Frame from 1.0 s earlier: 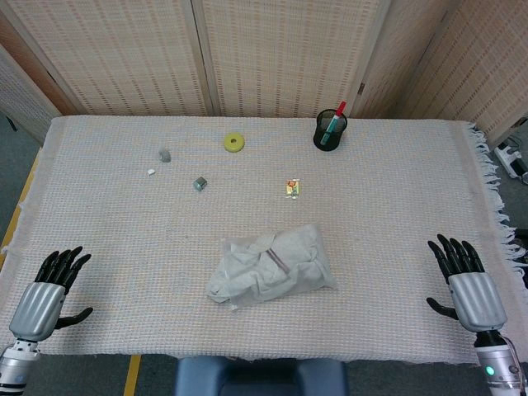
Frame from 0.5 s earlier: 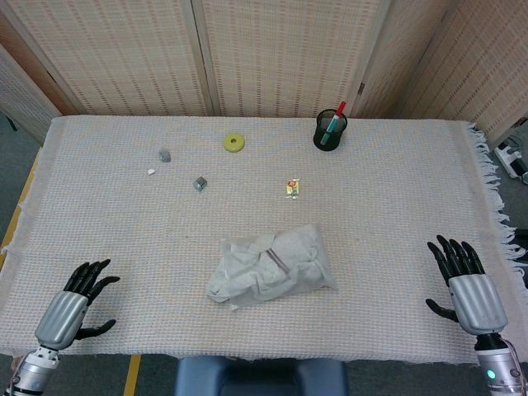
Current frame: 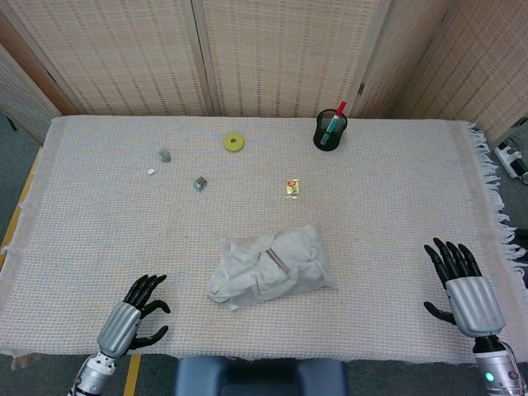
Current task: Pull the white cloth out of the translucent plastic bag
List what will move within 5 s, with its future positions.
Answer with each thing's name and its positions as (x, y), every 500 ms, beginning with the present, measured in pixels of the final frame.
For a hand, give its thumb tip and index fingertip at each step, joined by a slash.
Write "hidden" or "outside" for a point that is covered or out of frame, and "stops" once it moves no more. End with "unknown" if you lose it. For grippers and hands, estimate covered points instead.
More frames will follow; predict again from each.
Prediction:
translucent plastic bag: (277, 266) (277, 266) (277, 266) (277, 266) (277, 266) (277, 266) (277, 266) (277, 266) (276, 266) (276, 266) (290, 264)
left robot hand: (167, 328)/(169, 312) (200, 314)/(200, 295) (217, 312)/(218, 294) (224, 304)/(224, 287) (224, 299)/(224, 294) (226, 302)/(224, 297) (227, 306)/(225, 301) (221, 300)/(221, 295) (218, 297)/(218, 292) (217, 296)/(216, 291) (204, 286)/(202, 281)
right robot hand: (425, 304)/(425, 246) (424, 304)/(423, 246) (425, 304)/(424, 246) (426, 303)/(427, 245) (426, 304)/(425, 246) (400, 302)/(396, 254) (358, 298)/(355, 280) (342, 289)/(341, 277) (333, 289)/(332, 278) (330, 286)/(333, 281) (347, 278)/(351, 275)

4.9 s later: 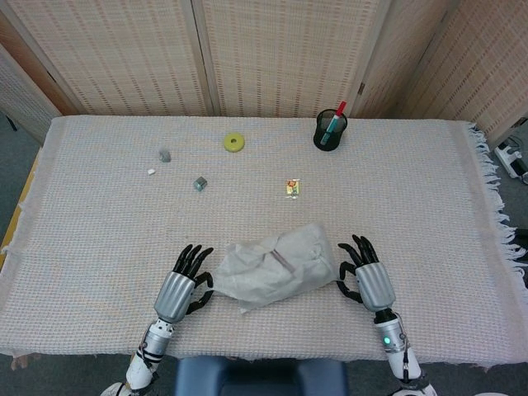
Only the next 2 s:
white cloth with dark stripes: (273, 268) (260, 266) (232, 268) stops
translucent plastic bag: (282, 266) (323, 257) (367, 247) (367, 254) (366, 258)
left robot hand: (212, 291)/(210, 286) (171, 267)/(170, 262) (138, 266)/(136, 262) (115, 290)/(114, 255) (101, 304)/(101, 252)
right robot hand: (338, 282)/(342, 278) (380, 263)/(385, 261) (428, 260)/(433, 257) (442, 276)/(451, 240) (450, 286)/(461, 230)

